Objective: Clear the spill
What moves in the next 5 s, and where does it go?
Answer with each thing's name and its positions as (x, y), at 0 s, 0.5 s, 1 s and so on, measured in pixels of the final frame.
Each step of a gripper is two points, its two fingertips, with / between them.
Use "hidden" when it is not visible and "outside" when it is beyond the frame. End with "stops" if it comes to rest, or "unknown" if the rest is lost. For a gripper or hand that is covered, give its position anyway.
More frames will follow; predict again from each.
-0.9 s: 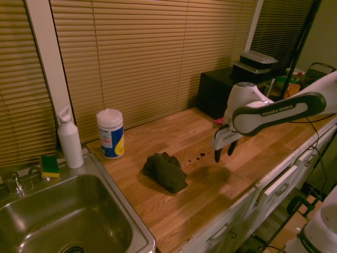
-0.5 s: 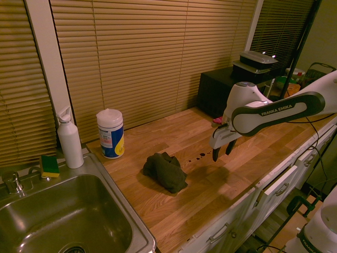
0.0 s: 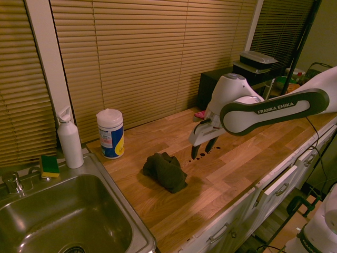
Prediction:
dark green cloth: (166, 172) (166, 172) (166, 172) (166, 172) (167, 171) (170, 170) (175, 168) (190, 159) (203, 151) (216, 145) (222, 142)
gripper: (209, 151)/(197, 157) (183, 150)/(168, 157) (170, 157)/(155, 165) (168, 162)/(153, 170) (169, 163)/(156, 169) (169, 159)/(162, 162) (175, 159)/(172, 159) (192, 151)/(190, 152) (207, 143)/(205, 144) (220, 139)/(218, 139) (229, 137)/(227, 137)

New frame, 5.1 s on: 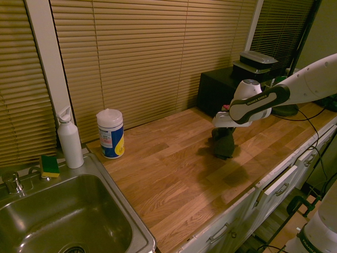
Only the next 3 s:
dark green cloth: (224, 142) (211, 148) (199, 155) (180, 163) (168, 169) stops
gripper: (228, 137)/(226, 137) (217, 140)/(214, 141) (198, 146)/(196, 147) (176, 157)/(174, 158) (160, 163)/(158, 164) (159, 165)/(157, 165) (163, 160)/(157, 163)

